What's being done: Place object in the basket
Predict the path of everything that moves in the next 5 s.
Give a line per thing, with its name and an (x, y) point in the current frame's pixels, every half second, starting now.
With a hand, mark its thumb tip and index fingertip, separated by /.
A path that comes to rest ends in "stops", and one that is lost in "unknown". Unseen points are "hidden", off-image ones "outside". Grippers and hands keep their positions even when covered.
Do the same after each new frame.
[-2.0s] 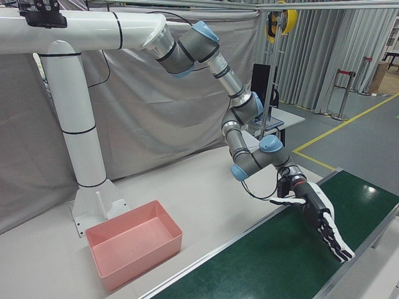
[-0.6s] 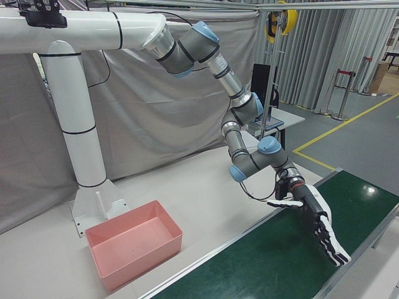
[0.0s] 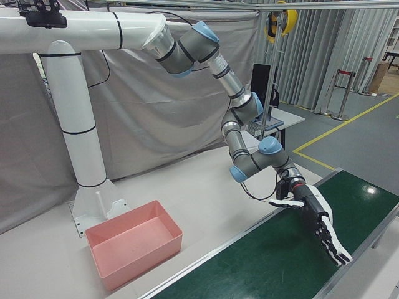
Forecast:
five-fingered robot hand: (269, 201)/(352, 260) (269, 201)/(351, 260) (269, 202)/(351, 260) (268, 202)/(350, 260) (266, 201)/(349, 261) (265, 201)/(347, 261) stops

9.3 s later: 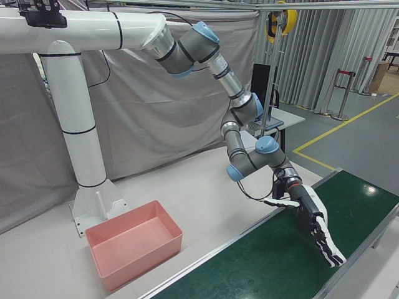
plastic bottle with yellow cap: hidden hidden hidden hidden hidden (169, 298) (178, 298) (188, 298) (198, 298) (206, 296) (215, 292)
five-fingered robot hand: (264, 200)/(345, 260) (263, 200)/(345, 261) (263, 200)/(345, 261) (263, 201)/(345, 261) (262, 201)/(344, 262) (260, 201)/(343, 264) (249, 210)/(334, 277) (237, 220)/(325, 291) (234, 223)/(327, 296) (229, 228)/(315, 297) (223, 232)/(304, 298)

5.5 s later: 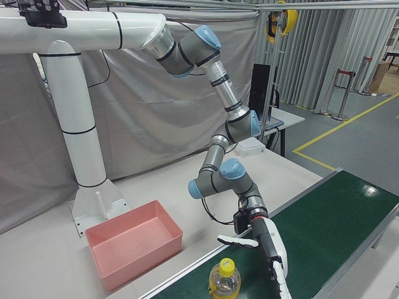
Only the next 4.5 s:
plastic bottle with yellow cap: (224, 289) (232, 283) (239, 278) (241, 273) (232, 263) (207, 247) (180, 234) (151, 225) (143, 222) (152, 224)
five-fingered robot hand: (218, 237)/(292, 298) (215, 243)/(284, 298) (214, 250)/(273, 297) (220, 264)/(250, 289) (213, 265)/(225, 277) (187, 246)/(199, 260) (166, 229)/(170, 249) (147, 212)/(140, 241) (136, 196)/(125, 237) (131, 180)/(120, 234)

